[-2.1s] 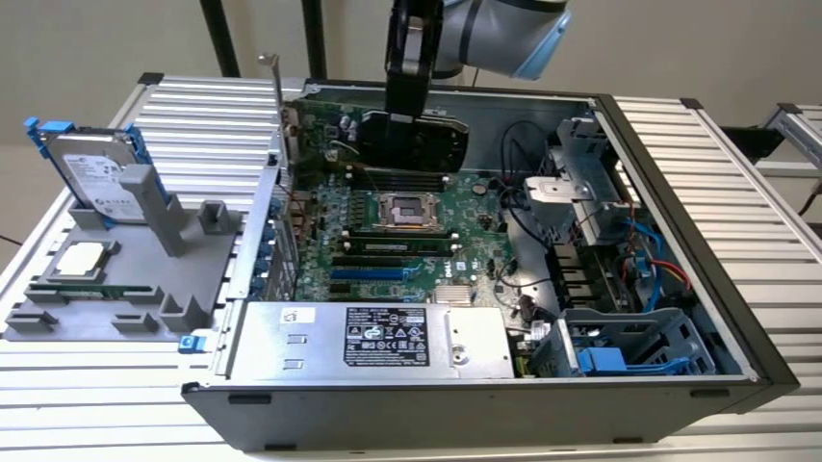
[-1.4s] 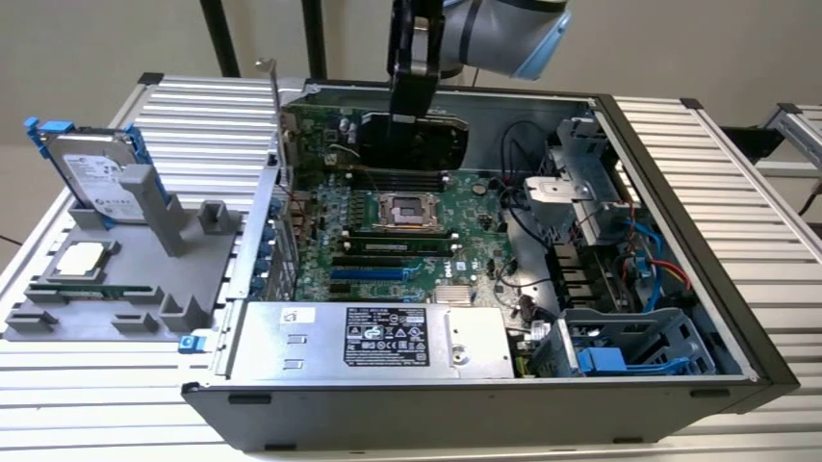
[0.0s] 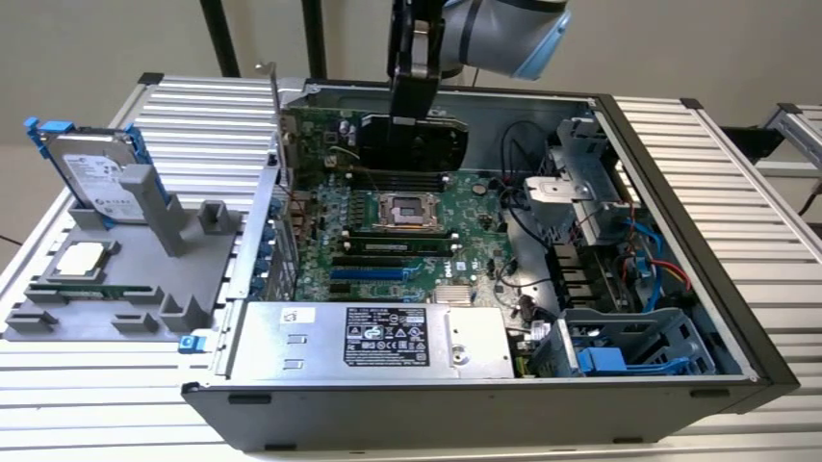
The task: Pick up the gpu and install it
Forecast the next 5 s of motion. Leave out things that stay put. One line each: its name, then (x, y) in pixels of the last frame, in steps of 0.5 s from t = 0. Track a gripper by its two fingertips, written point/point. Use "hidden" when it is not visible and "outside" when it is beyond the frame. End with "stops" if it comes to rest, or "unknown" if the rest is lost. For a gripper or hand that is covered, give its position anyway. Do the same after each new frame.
graphics card: (374, 140) (373, 144) (372, 146) (372, 149) (372, 149) (373, 150) (373, 152) (374, 155) (377, 157) (382, 160) (384, 162)
gripper: (401, 136)/(401, 136) (401, 139)/(401, 139) (400, 143)/(400, 143) (400, 145)/(400, 145) (400, 145)/(400, 145) (400, 147)/(400, 147) (400, 149)/(400, 149) (401, 152)/(401, 152) (405, 154)/(405, 154) (409, 157)/(409, 157) (411, 160)/(411, 160)

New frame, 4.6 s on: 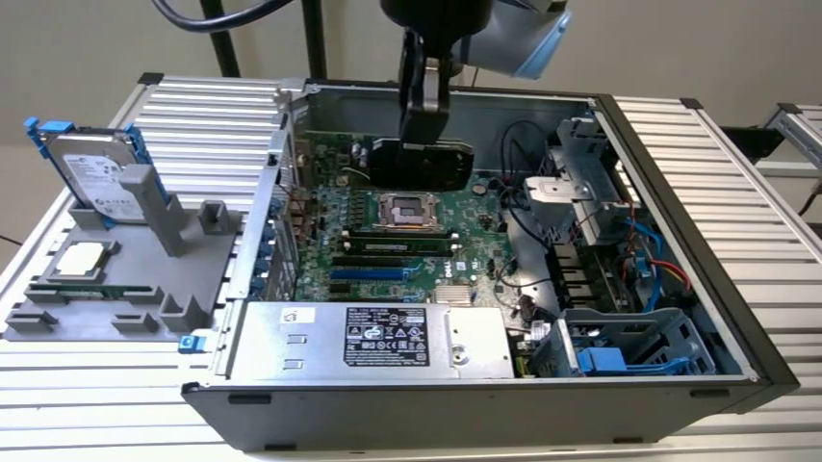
graphics card: (383, 160) (384, 163) (385, 165) (386, 167) (389, 169) (392, 171) (395, 173) stops
gripper: (410, 158)/(410, 158) (411, 160)/(411, 160) (412, 163)/(412, 163) (412, 165)/(412, 165) (412, 167)/(412, 167) (415, 170)/(415, 170) (420, 171)/(420, 171) (423, 172)/(423, 172) stops

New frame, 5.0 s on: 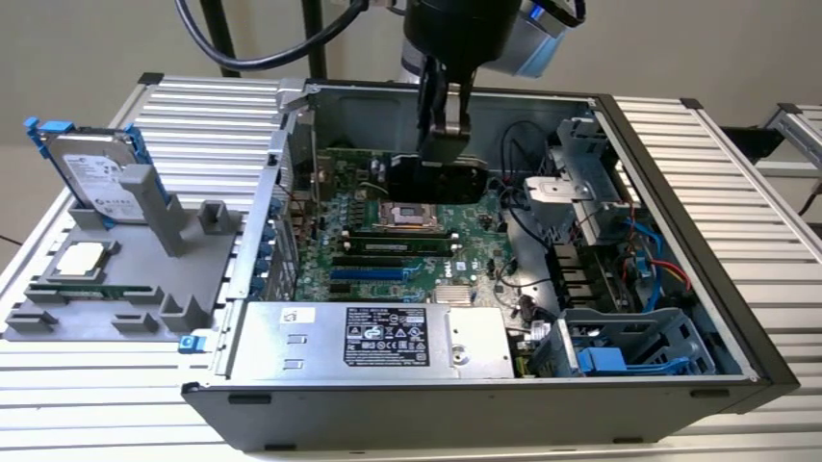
graphics card: (401, 176) (402, 178) (404, 181) (404, 183) (404, 184) (403, 185) (403, 186) (403, 187) stops
gripper: (427, 173)/(427, 173) (428, 176)/(428, 176) (430, 178)/(430, 178) (430, 179)/(430, 179) (430, 179)/(430, 179) (429, 181)/(429, 181) (429, 183)/(429, 183) (429, 186)/(429, 186) stops

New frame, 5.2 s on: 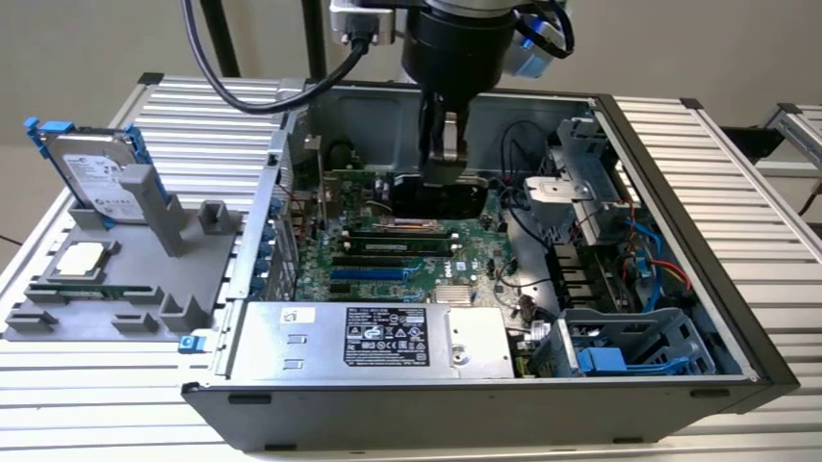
graphics card: (403, 195) (403, 198) (403, 201) (403, 203) (402, 204) (402, 206) (402, 207) (402, 208) (402, 208) (402, 211) (401, 215)
gripper: (428, 191)/(428, 191) (428, 195)/(428, 195) (427, 198)/(427, 198) (427, 201)/(427, 201) (427, 201)/(427, 201) (426, 203)/(426, 203) (426, 205)/(426, 205) (426, 205)/(426, 205) (426, 206)/(426, 206) (426, 208)/(426, 208) (424, 213)/(424, 213)

